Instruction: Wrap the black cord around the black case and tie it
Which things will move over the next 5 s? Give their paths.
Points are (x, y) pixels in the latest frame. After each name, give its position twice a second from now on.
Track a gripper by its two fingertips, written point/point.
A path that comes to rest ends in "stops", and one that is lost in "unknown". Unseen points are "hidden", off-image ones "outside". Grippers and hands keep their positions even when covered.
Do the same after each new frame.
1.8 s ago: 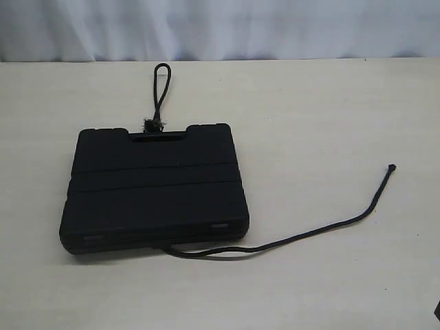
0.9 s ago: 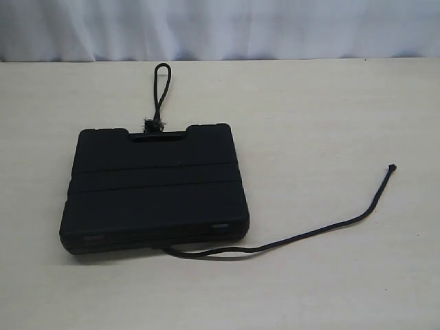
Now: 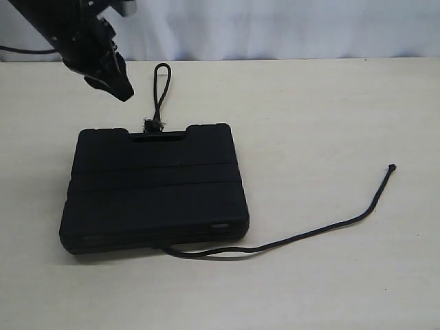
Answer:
black plastic case: (155, 187) (155, 187) (155, 187) (155, 186) (153, 182) (143, 179) (147, 183) (167, 174) (188, 154) (210, 135) (225, 132)
black cord with loop: (230, 249) (230, 249) (230, 249) (231, 248) (232, 242) (236, 233) (243, 228) (255, 211) (273, 181) (292, 151) (300, 142)
robot's left gripper: (120, 86)/(129, 96) (137, 115)/(146, 138) (159, 122)/(162, 138) (164, 136)/(165, 149) (149, 126)/(152, 133) (127, 128)/(131, 135) (116, 137)/(123, 143) (138, 134)/(146, 138) (152, 126)/(162, 125) (159, 124)/(170, 121) (169, 125)/(179, 120)
robot's right gripper: outside outside outside outside outside outside (354, 96)/(363, 95) (264, 131)/(269, 127) (244, 150)/(259, 131) (202, 200)/(225, 140) (193, 195)/(210, 144)

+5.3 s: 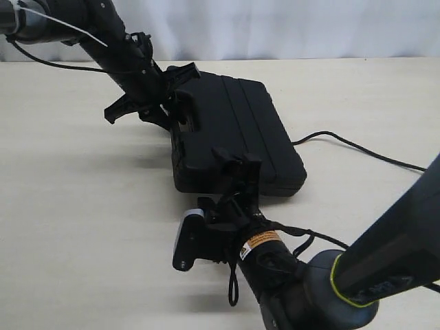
black plastic case: (234, 133) (237, 129) (237, 125) (241, 119) (245, 113) (249, 109) (249, 108) (245, 109) (243, 108) (241, 107) (229, 106)
black cord with loop: (302, 140) (302, 140) (302, 140) (296, 141) (290, 142) (275, 143) (262, 143) (252, 143) stops
robot's left gripper: (175, 125)/(186, 120) (178, 115)/(189, 108) (175, 107)/(188, 101) (130, 43)/(155, 48) (157, 106)/(176, 100) (109, 99)/(113, 102) (64, 126)/(96, 116) (97, 138)/(105, 134) (101, 135)/(102, 136) (109, 134)/(130, 137) (114, 128)/(115, 129)
robot's right gripper: (200, 198)/(215, 151) (220, 167)/(242, 125) (222, 161)/(239, 130) (229, 152)/(255, 125) (228, 146)/(259, 122) (236, 139)/(271, 121) (234, 141)/(267, 122) (225, 143)/(258, 122) (224, 142)/(258, 122) (220, 143)/(253, 122) (207, 140)/(241, 121)

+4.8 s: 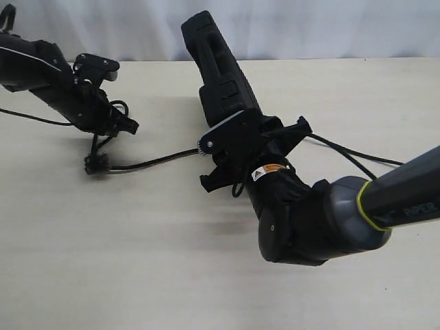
black plastic case: (241, 107) (212, 105) (204, 112) (204, 112) (205, 111) (205, 111) (205, 111) (207, 111) (189, 145) (186, 151) (186, 151)
black cord with loop: (247, 144) (251, 141) (251, 129) stops
robot's left gripper: (116, 133)/(117, 134) (153, 123)/(153, 123) (144, 120)/(145, 121) (153, 102)/(153, 103) (153, 103)/(153, 104) (153, 104)/(153, 104) (153, 104)/(153, 104) (152, 92)/(164, 117) (125, 90)/(147, 118) (143, 117)/(164, 141) (152, 125)/(167, 142)
robot's right gripper: (220, 143)/(253, 123) (205, 147)/(235, 122) (225, 156)/(247, 127) (216, 170)/(253, 137) (178, 133)/(222, 105) (183, 59)/(215, 51) (186, 78)/(194, 75) (183, 57)/(185, 56) stops

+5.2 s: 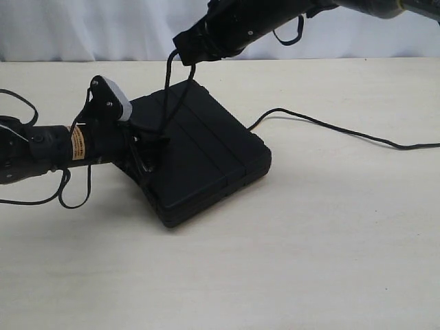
black cord with loop: (250, 126) (250, 126) (250, 126) (250, 126) (249, 124) (242, 119) (221, 113) (217, 113) (211, 112) (200, 109) (194, 107)
robot's left gripper: (163, 137)/(166, 142) (167, 138)/(168, 140) (167, 138)/(168, 139) (165, 135)/(166, 136) (165, 135)/(166, 136) (165, 135)/(166, 136) (165, 135)/(166, 136) (169, 137)/(169, 138) (162, 133)/(163, 134) (180, 145)/(180, 145) (173, 120)/(184, 134)
robot's right gripper: (183, 59)/(186, 58) (229, 54)/(263, 45) (352, 101)/(391, 108) (374, 129)/(389, 158) (374, 139)/(374, 144) (362, 95)/(365, 96) (283, 106)/(285, 103) (276, 100)/(278, 98) (274, 92)/(276, 90) (231, 94)/(232, 91) (223, 87)/(225, 84)

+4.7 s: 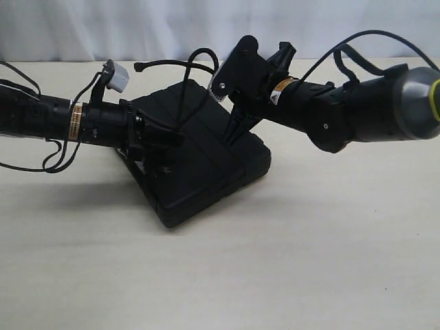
black cord with loop: (195, 107) (194, 107) (194, 107) (194, 107) (195, 107) (195, 107) (198, 108) (201, 110) (202, 110) (205, 114) (210, 116)
robot's left gripper: (180, 138)/(183, 143) (153, 98)/(163, 110) (139, 72)/(152, 76) (140, 55)/(147, 60) (160, 54)/(169, 60) (164, 57)/(165, 57) (164, 55)/(164, 55) (164, 55)/(164, 55) (167, 53)/(167, 53) (167, 52)/(167, 53) (165, 50)/(170, 55)
robot's right gripper: (224, 88)/(226, 85) (223, 87)/(225, 84) (223, 87)/(225, 84) (223, 87)/(225, 84) (223, 87)/(225, 84) (223, 87)/(225, 84) (235, 89)/(239, 84) (235, 89)/(263, 44) (203, 71)/(220, 37) (187, 65)/(196, 47) (186, 65)/(188, 62)

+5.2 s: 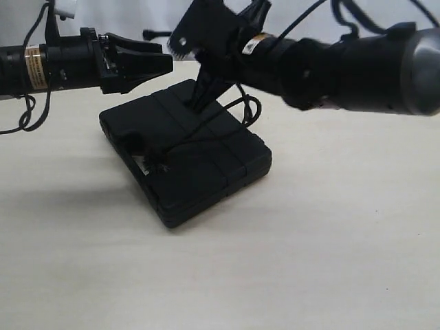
black plastic case: (186, 151) (186, 151) (186, 151) (186, 151) (186, 151) (186, 151) (179, 149) (162, 144) (146, 139) (146, 137) (155, 137)
black cord with loop: (212, 115) (232, 104) (237, 108) (238, 110) (238, 111) (238, 111) (236, 115) (232, 125) (228, 135) (231, 138) (237, 138)
robot's left gripper: (161, 50)/(171, 61) (123, 87)/(145, 87) (127, 119)/(142, 116) outside (57, 23)/(57, 23) (90, 140)/(100, 140) (122, 168)/(143, 167) (75, 130)/(85, 130) (76, 127)/(86, 126) (101, 132)/(109, 131) (107, 111)/(130, 107)
robot's right gripper: (196, 45)/(198, 42) outside (301, 6)/(304, 4) (300, 9)/(302, 7) (300, 7)/(303, 6) (296, 15)/(299, 13) (296, 16)/(299, 14) (378, 16)/(381, 15) (426, 73)/(429, 73) (423, 110)/(425, 110) (420, 91)/(423, 91)

